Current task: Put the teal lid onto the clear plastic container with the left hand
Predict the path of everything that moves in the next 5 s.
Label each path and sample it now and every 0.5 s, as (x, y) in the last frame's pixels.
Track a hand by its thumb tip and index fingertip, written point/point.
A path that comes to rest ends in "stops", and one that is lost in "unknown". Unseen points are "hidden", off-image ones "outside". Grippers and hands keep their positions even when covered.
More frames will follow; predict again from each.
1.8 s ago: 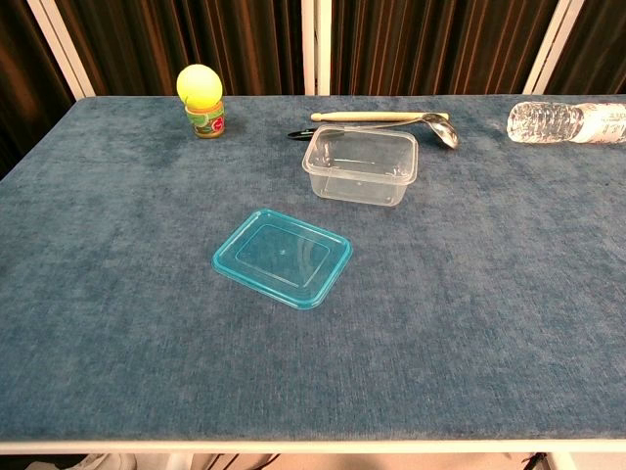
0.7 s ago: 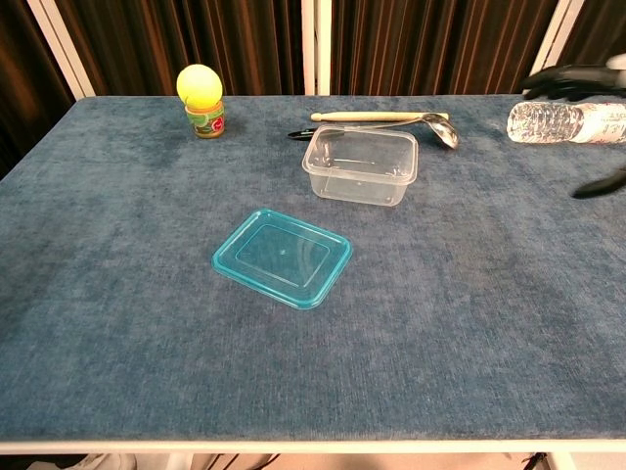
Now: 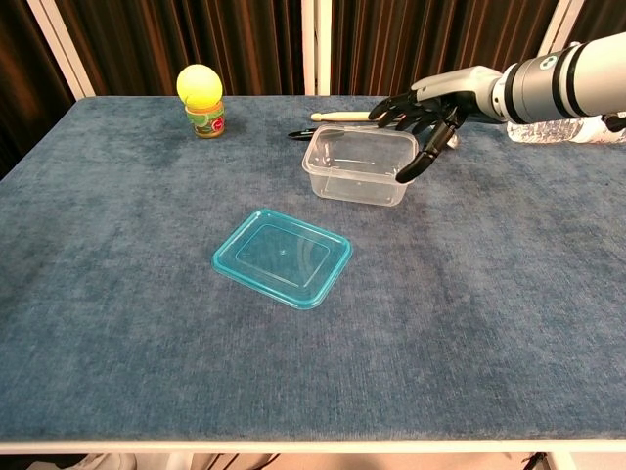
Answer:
teal plastic lid: (283, 258) (283, 258) (283, 258) (283, 258) (283, 258) (283, 258) (280, 261) (287, 246) (272, 236) (264, 225) (252, 214)
clear plastic container: (360, 164) (357, 179) (357, 179) (357, 179) (383, 179) (387, 182) (386, 182) (386, 182) (386, 182) (386, 182) (363, 195)
left robot hand: outside outside (91, 245)/(183, 140) (196, 264)/(286, 181) (229, 282)/(313, 207) (236, 294)/(320, 220) (242, 296)/(318, 228) (242, 281)/(324, 210) (220, 275)/(311, 195) (214, 267)/(305, 184) (202, 257)/(292, 175)
right robot hand: (398, 179)/(370, 117) (417, 205)/(379, 136) (523, 150)/(471, 48) outside outside outside outside outside (505, 138)/(468, 91) (428, 148)/(406, 110) (388, 158)/(364, 118)

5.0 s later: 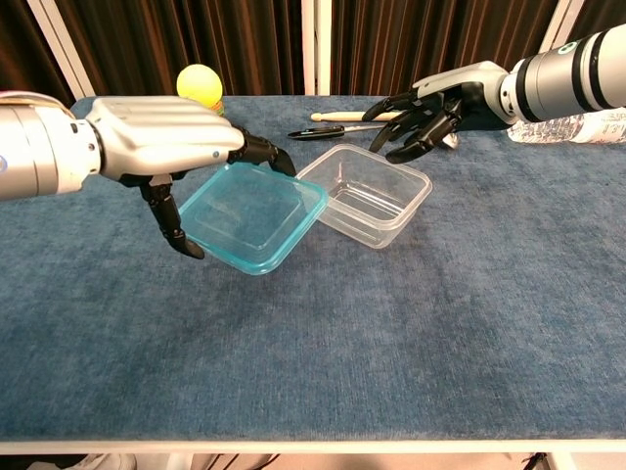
teal plastic lid: (252, 214) (320, 183) (364, 169) (368, 177) (368, 180) stops
left robot hand: (202, 257)/(292, 175) (272, 217)/(359, 149) (321, 197)/(402, 141) (331, 205)/(405, 154) (331, 210)/(403, 160) (327, 211)/(401, 161) (327, 213)/(405, 158) (325, 205)/(402, 136) (322, 222)/(368, 156) (320, 232)/(360, 166) (299, 249)/(345, 179)

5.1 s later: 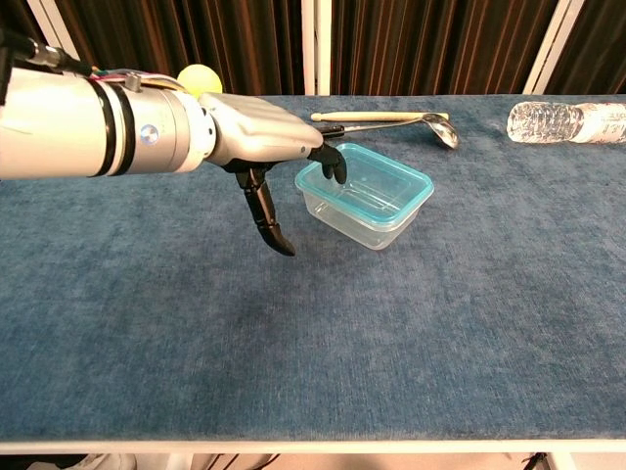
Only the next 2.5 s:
left robot hand: (293, 254)/(341, 182) (290, 260)/(336, 189) (327, 284)/(386, 205) (330, 299)/(388, 219) (320, 233)/(373, 149) outside

